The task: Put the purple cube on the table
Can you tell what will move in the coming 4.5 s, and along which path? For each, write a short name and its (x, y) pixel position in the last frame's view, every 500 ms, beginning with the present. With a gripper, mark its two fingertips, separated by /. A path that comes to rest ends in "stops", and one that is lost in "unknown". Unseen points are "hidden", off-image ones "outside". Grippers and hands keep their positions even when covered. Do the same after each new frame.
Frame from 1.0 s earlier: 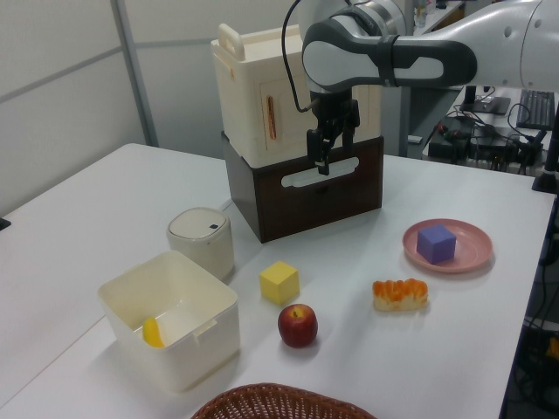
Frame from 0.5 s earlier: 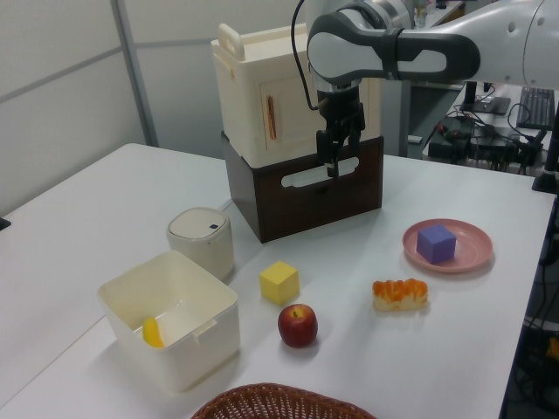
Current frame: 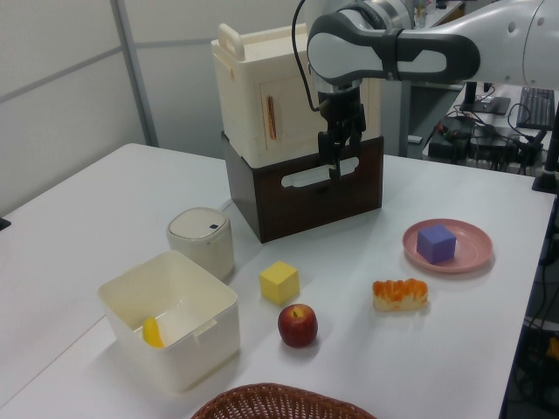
purple cube: (436, 244) (436, 244) (436, 244) (436, 244) (436, 244) (436, 244) (438, 246) (437, 243) (412, 218) (338, 269)
gripper: (355, 157)/(336, 177) (367, 153)/(347, 173) (399, 170)/(379, 189) (439, 188)/(425, 206) (450, 203)/(441, 223) (444, 218)/(437, 239) (436, 233)/(431, 255) (435, 234)/(433, 247) (409, 209)/(406, 223) (363, 204)/(348, 227)

